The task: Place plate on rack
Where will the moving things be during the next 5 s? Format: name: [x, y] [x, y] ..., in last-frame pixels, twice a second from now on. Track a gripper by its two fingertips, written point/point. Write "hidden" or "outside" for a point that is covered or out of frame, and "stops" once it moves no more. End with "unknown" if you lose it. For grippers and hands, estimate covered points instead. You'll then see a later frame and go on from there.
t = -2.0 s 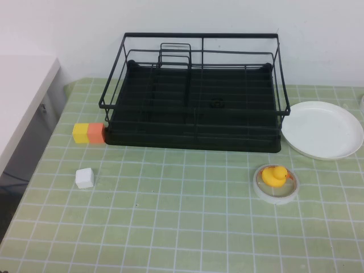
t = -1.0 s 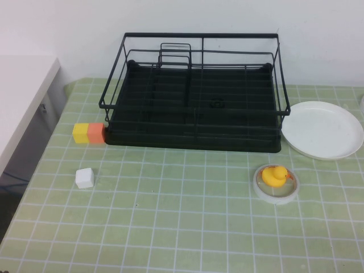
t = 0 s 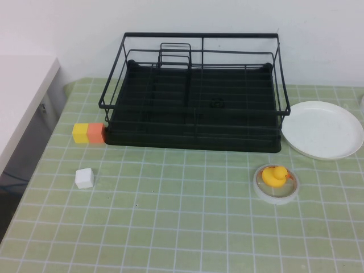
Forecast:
white plate: [322, 130] [322, 130] [322, 130] [322, 130] [322, 130] [322, 130] [322, 130] [311, 129] [257, 124] [202, 119] [167, 106]
robot's left gripper: outside outside [54, 180]/[54, 180] [56, 221]/[56, 221] [64, 208]/[64, 208] [74, 199]/[74, 199] [75, 195]/[75, 195] [86, 189]/[86, 189] [109, 143]/[127, 126] [124, 152]/[143, 135] [129, 127]/[132, 126]
robot's right gripper: outside outside outside outside [357, 137]/outside [355, 134]/outside [355, 148]/[363, 150] outside outside [216, 77]/[216, 77] [209, 86]/[210, 86]

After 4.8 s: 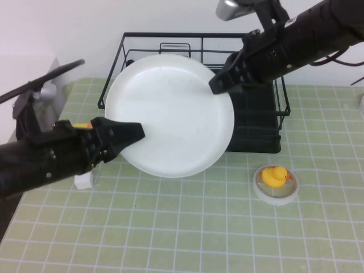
white plate: [169, 116] [163, 91] [157, 67] [161, 30] [167, 44] [171, 61] [174, 69] stops
robot's left gripper: [127, 139]/[142, 129] [127, 121]/[131, 123] [118, 55]/[122, 60] [142, 4]/[144, 9] [154, 20]/[156, 24] [159, 44]/[162, 51] outside/[151, 4] outside [38, 12]/[38, 12] [66, 175]/[66, 175] [24, 226]/[24, 226]
robot's right gripper: [214, 87]/[214, 87] [193, 82]/[204, 77] [266, 6]/outside [313, 73]/[313, 73] [314, 134]/[314, 134] [313, 136]/[314, 136] [332, 128]/[332, 128] outside outside outside outside

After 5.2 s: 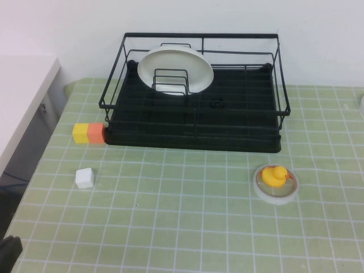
robot's left gripper: [13, 246]/[13, 246] [10, 255]/[10, 255] [12, 262]/[12, 262] outside outside outside stops

